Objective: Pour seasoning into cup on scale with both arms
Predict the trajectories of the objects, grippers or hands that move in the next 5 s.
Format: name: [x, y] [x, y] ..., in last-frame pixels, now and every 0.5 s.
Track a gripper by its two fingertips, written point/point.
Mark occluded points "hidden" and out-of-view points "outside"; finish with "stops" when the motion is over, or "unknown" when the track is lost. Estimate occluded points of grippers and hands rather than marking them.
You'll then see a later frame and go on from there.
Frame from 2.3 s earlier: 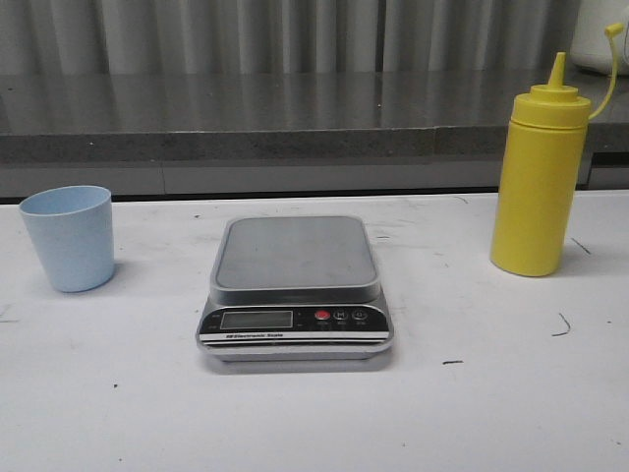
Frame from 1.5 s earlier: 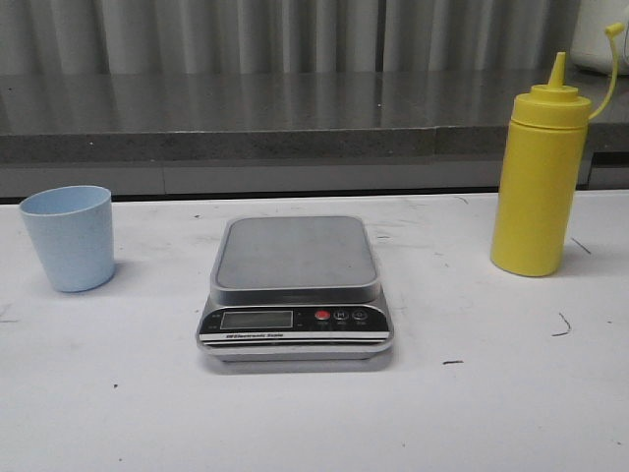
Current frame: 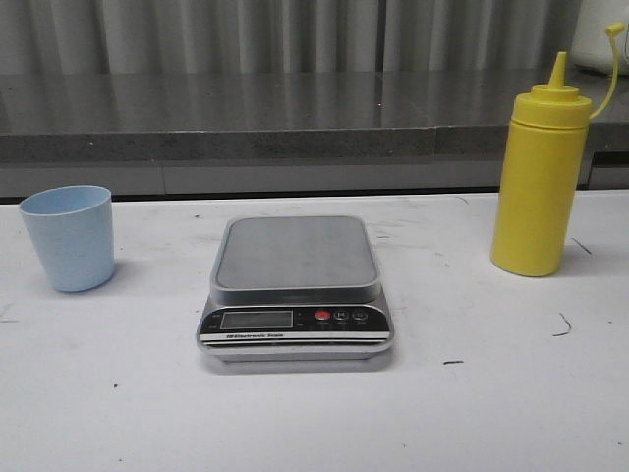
light blue cup: [70, 238] [70, 238] [70, 238] [70, 238] [70, 238] [70, 238] [75, 236] [78, 184] [160, 133] [234, 128] [274, 176]
robot's left gripper: outside outside outside outside outside [12, 214]/[60, 213] [46, 222]/[55, 222] [40, 166]/[44, 167] [81, 95]/[85, 94] [219, 91]/[223, 90] [245, 175]/[248, 175]

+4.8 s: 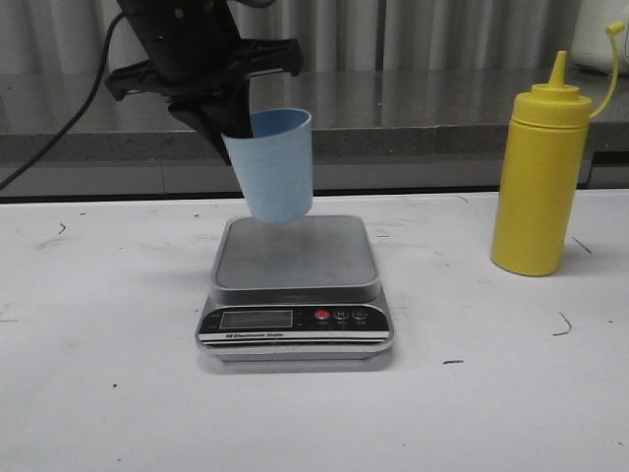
light blue cup: [271, 164] [278, 195] stops
robot's left gripper: [240, 156]/[243, 156] [250, 186]/[253, 186] [247, 187]/[256, 186] [232, 172]/[269, 169] outside outside outside stops
robot's right gripper: outside outside outside outside outside outside outside outside outside outside [554, 227]/[627, 215]

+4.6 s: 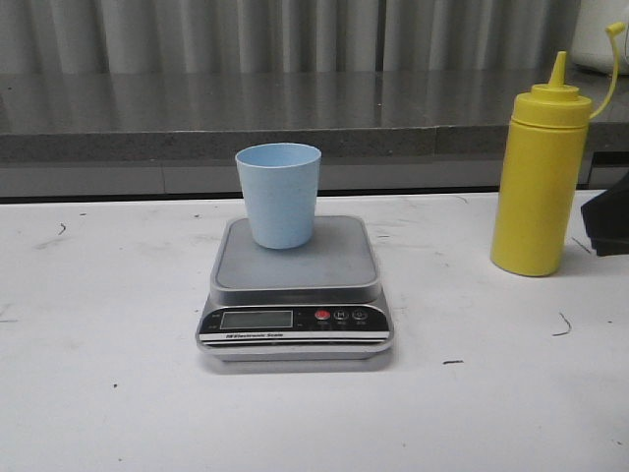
yellow squeeze bottle: [541, 177] [541, 177] [541, 177] [541, 177] [535, 175] [522, 149] [480, 114] [421, 86] [409, 83] [406, 85] [404, 86]
robot's right gripper: [613, 218]/outside [556, 226]/outside [526, 222]/[597, 217] [498, 185]/[562, 184] [485, 185]/[537, 186] [478, 191]/[528, 183] [447, 169]/[479, 126] [410, 118]/[424, 67] [409, 121]/[409, 67] [408, 128]/[412, 75] [399, 129]/[398, 75]

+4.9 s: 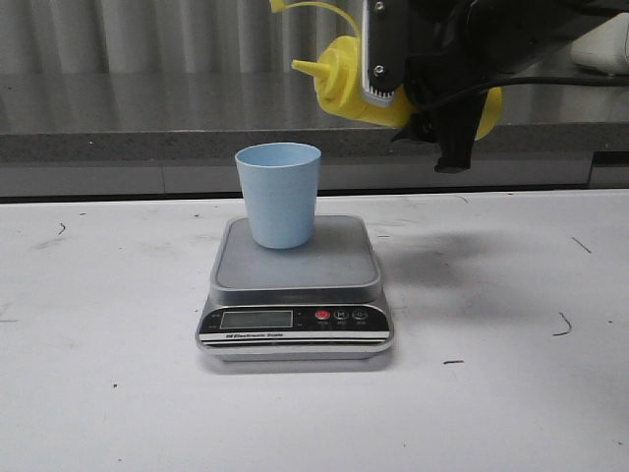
yellow squeeze bottle: [404, 87] [403, 83] [399, 87] [395, 96] [436, 80] [526, 68] [563, 109] [553, 141] [544, 174] stops
robot's right gripper: [404, 128]/[404, 74] [416, 118]/[414, 65] [401, 120]/[384, 71] [405, 127]/[385, 80] [409, 121]/[403, 70] [514, 115]/[550, 81] [515, 135]/[564, 119] [511, 181]/[559, 172] [496, 189]/[544, 184] [495, 184]/[552, 179] [539, 182]/[605, 177]

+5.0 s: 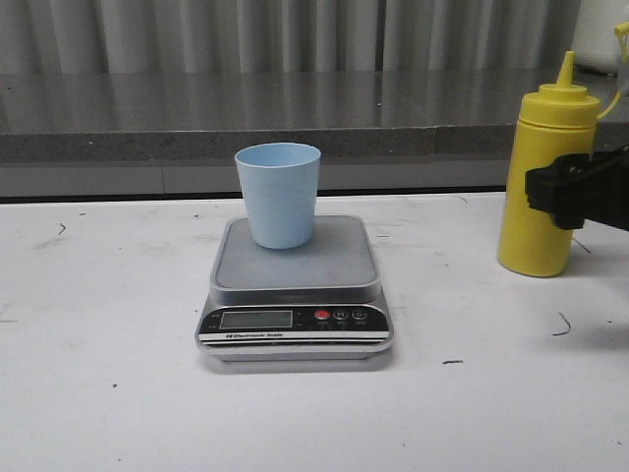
robot's right gripper: [543, 181]/[610, 176] outside outside stops

